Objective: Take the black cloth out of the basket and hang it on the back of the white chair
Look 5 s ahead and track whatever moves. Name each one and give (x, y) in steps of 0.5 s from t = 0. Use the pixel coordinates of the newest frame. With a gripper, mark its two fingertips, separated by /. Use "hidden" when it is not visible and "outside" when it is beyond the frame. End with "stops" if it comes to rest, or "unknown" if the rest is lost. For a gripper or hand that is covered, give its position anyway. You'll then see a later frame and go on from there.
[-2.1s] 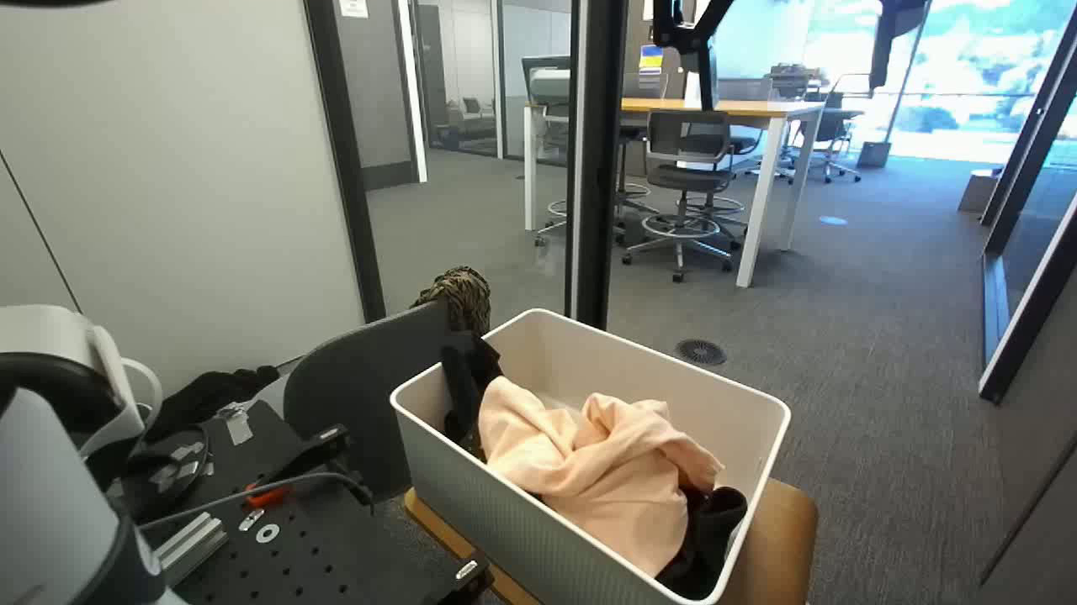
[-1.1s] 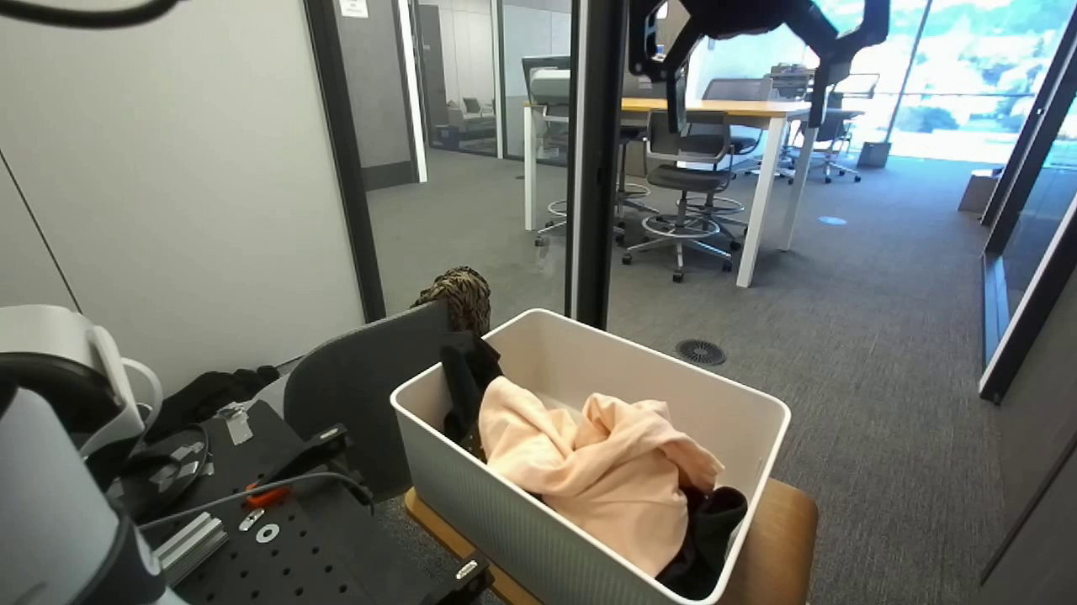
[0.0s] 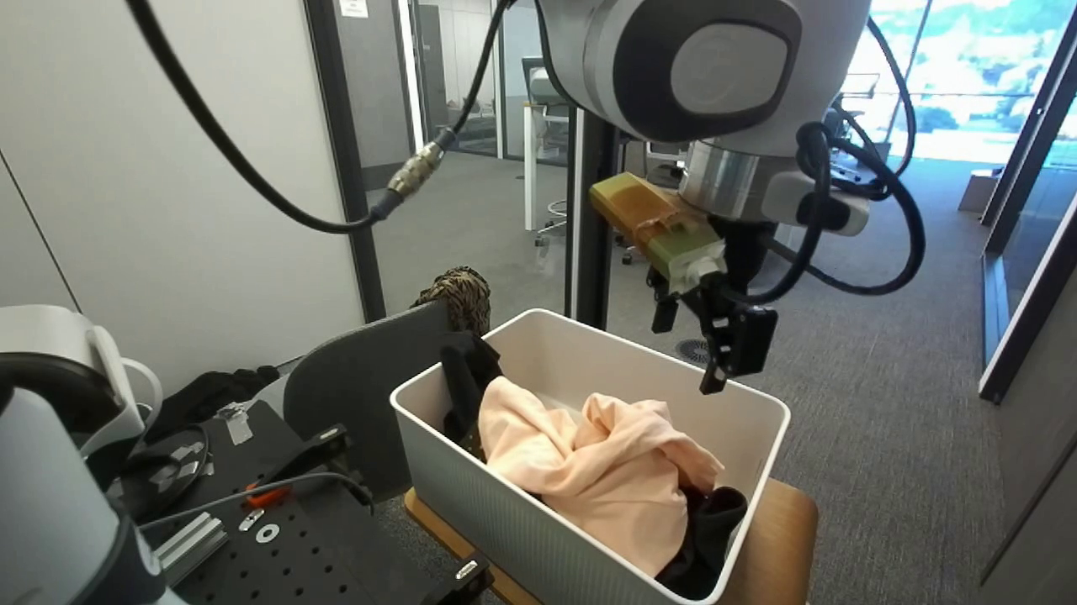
gripper: (711, 389)/(663, 335) (721, 445)/(686, 383) (701, 467)/(687, 402) (703, 515)/(706, 448) (704, 548)/(711, 480) (711, 569)/(713, 501) (716, 557)/(716, 492) (704, 509)/(706, 461) (692, 530)/(698, 484) (693, 568)/(698, 519) (698, 549)/(700, 523)

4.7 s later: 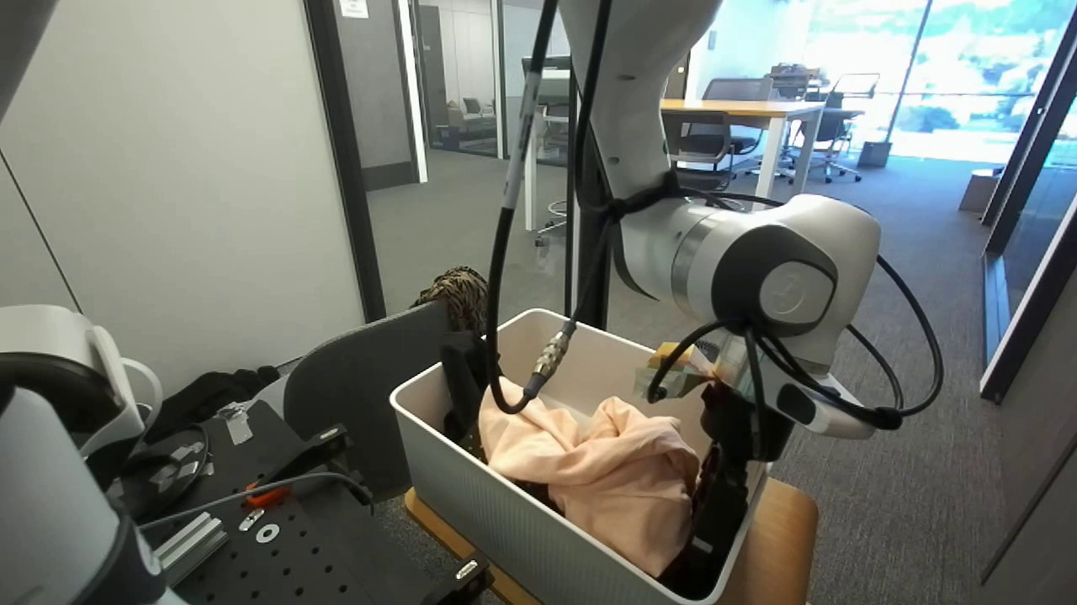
black cloth: (650, 518) (651, 516) (653, 513) (670, 492) (669, 435) (667, 375) (669, 301) (624, 249) (586, 217) (555, 196) (532, 190)
peach cloth: (597, 471) (597, 471) (599, 467) (609, 440) (608, 407) (607, 371) (594, 323) (566, 324) (540, 326) stops
dark polka-dot cloth: (542, 487) (542, 487) (545, 486) (555, 473) (569, 459) (583, 444) (596, 424) (574, 427) stops
gripper: (695, 565)/(699, 520) (699, 542)/(701, 525) (705, 529)/(705, 524) (725, 450)/(724, 445) (721, 371)/(717, 366) (687, 288)/(682, 284) (661, 204)/(654, 202) (613, 134)/(606, 134) (569, 87)/(563, 87) (531, 66)/(526, 66) (502, 55)/(497, 55)

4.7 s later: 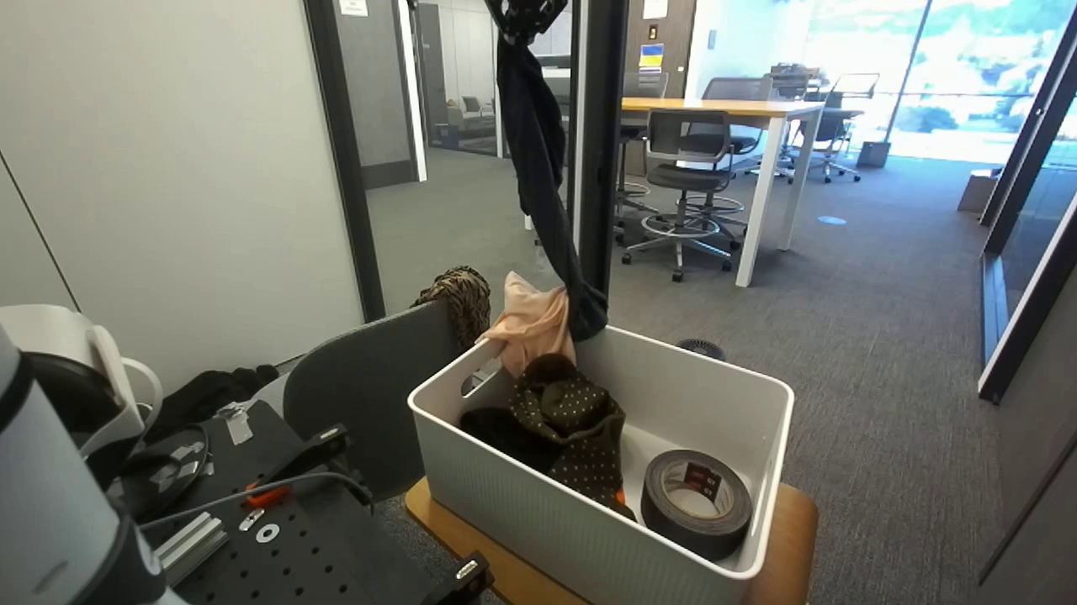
black cloth: (545, 188) (525, 191) (506, 195) (487, 209) (468, 225) (449, 239) (424, 255) (426, 285) (429, 299) (430, 306) (423, 313)
gripper: (520, 61)/(514, 62) (498, 53)/(493, 53) (487, 88)/(483, 88) (441, 142)/(437, 142) (420, 164)/(416, 164) (403, 162)/(399, 163) (380, 173)/(376, 173) (379, 205)/(375, 206) (390, 236)/(386, 237) (389, 255)/(386, 255) (397, 246)/(384, 246)

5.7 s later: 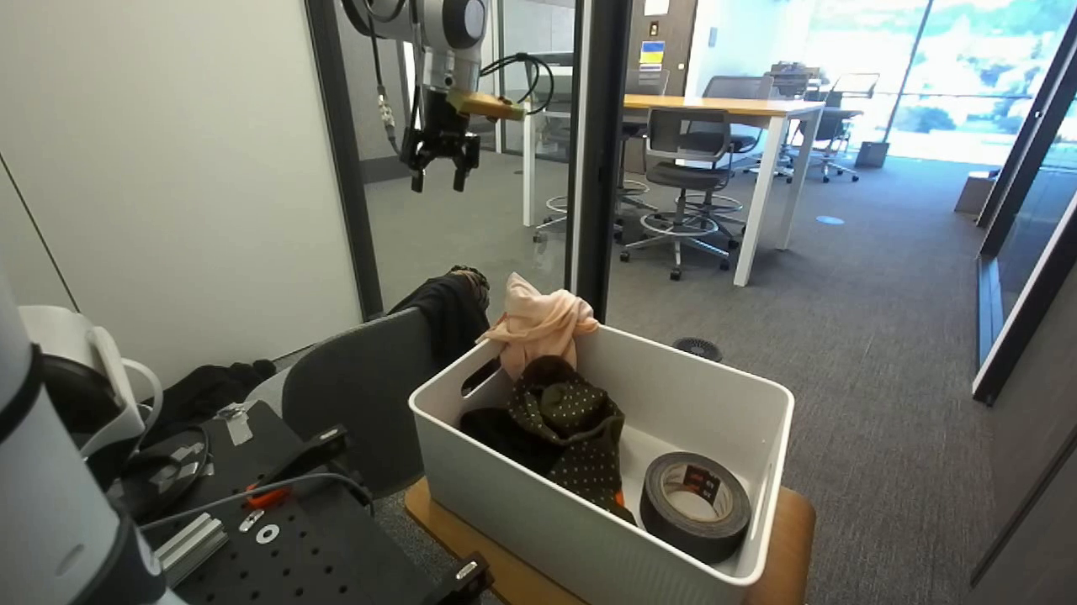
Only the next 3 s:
gripper: (458, 191)/(420, 192) (542, 114)/(497, 119) (574, 51)/(512, 62) outside/(477, 0) outside outside/(460, 25) (504, 28)/(430, 51)

